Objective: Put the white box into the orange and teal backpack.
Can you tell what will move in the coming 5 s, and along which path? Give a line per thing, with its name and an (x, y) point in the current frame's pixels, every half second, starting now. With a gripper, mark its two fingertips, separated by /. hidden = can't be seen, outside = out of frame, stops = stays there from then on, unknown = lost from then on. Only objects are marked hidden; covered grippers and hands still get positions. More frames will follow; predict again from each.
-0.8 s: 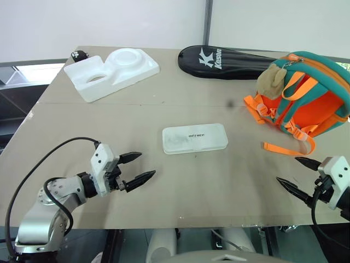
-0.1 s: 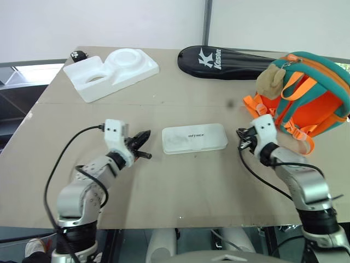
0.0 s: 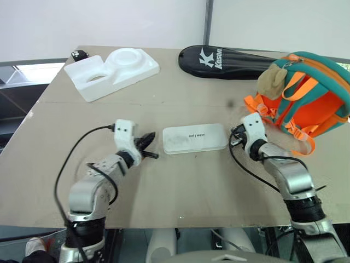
white plastic box: (195, 139) (201, 150) (203, 156) (198, 155) (190, 146) (182, 127) (175, 115) (145, 97) (125, 93) (136, 97) (146, 102)
orange and teal backpack: (304, 94) (304, 94) (304, 94) (304, 94) (304, 94) (304, 94) (302, 90) (257, 88) (224, 97) (225, 101) (226, 106)
tan plush zipper charm: (271, 82) (271, 82) (271, 82) (271, 82) (271, 82) (270, 80) (264, 71) (226, 67) (202, 96) (208, 107) (214, 118)
left gripper: (153, 133)/(155, 132) (161, 144)/(165, 146) (164, 154)/(167, 155) (178, 155)/(181, 153) (183, 147)/(186, 145) (175, 129)/(178, 127) (169, 118)/(171, 115) (142, 101)/(144, 99) (123, 99)/(126, 97) (131, 105)/(133, 104) (138, 111)/(141, 111)
right gripper: (233, 128)/(231, 130) (238, 147)/(235, 149) (248, 149)/(246, 151) (240, 148)/(237, 150) (259, 133)/(247, 138) (306, 105)/(279, 111) (284, 85)/(274, 89) (244, 77)/(241, 78) (223, 98)/(221, 96) (226, 104)/(224, 104) (230, 110)/(228, 111)

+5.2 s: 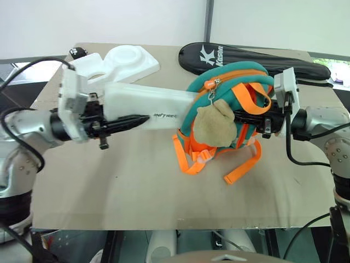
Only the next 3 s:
orange and teal backpack: (226, 108) (223, 111) (220, 108) (219, 107) (221, 103) (224, 100) (227, 100)
tan plush zipper charm: (215, 124) (201, 124) (203, 119) (207, 115) (189, 117) (172, 118) (164, 118)
left gripper: (147, 116)/(150, 117) (207, 114)/(209, 117) (157, 93)/(161, 95) (214, 115)/(218, 115) (196, 117)/(199, 116) (177, 119)/(180, 118) (168, 121)/(171, 120)
right gripper: (230, 113)/(228, 115) (220, 118)/(218, 119) (223, 113)/(221, 116) (225, 111)/(223, 114) (232, 108)/(230, 111) (240, 105)/(237, 108) (240, 105)/(237, 108)

